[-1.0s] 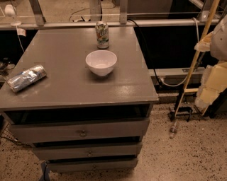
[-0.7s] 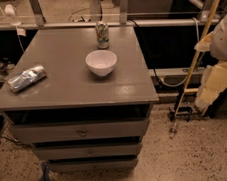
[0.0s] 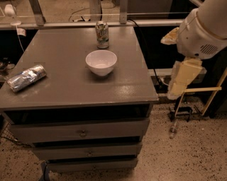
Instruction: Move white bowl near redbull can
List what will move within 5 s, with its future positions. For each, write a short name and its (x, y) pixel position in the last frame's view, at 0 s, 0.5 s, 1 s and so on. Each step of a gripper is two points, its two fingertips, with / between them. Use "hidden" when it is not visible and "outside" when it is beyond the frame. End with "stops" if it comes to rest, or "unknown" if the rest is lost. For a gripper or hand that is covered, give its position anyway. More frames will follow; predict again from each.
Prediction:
white bowl: (101, 63) (101, 63) (101, 63) (101, 63) (101, 63) (101, 63) (101, 63) (102, 62) (102, 62) (99, 57) (95, 52)
robot gripper: (161, 42)/(171, 98) (134, 40)/(149, 93) (123, 39)/(141, 89) (112, 42)/(132, 86) (100, 45)/(123, 82) (100, 53)/(119, 83) (100, 61)/(115, 84) (102, 66)/(111, 81) (105, 68)/(107, 72) (103, 62)/(105, 66) (100, 59)/(102, 63)

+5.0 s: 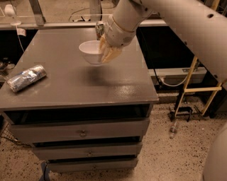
white bowl: (95, 52) (82, 54) (65, 56) (55, 60) (53, 64) (54, 66) (55, 67) stops
robot gripper: (100, 59)/(102, 63) (88, 60)/(91, 64) (74, 62)/(76, 66) (65, 65)/(67, 69) (62, 69)/(65, 73) (63, 70)/(66, 74) (64, 71)/(67, 75) (64, 72)/(67, 76) (65, 72)/(67, 77) (54, 63)/(78, 85) (52, 54)/(86, 87)

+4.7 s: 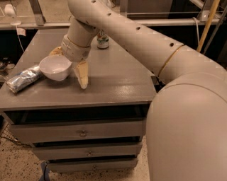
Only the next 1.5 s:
robot gripper: (50, 55)/(84, 88) (53, 54)/(87, 87) (65, 50)/(97, 82) (76, 46)/(106, 79)

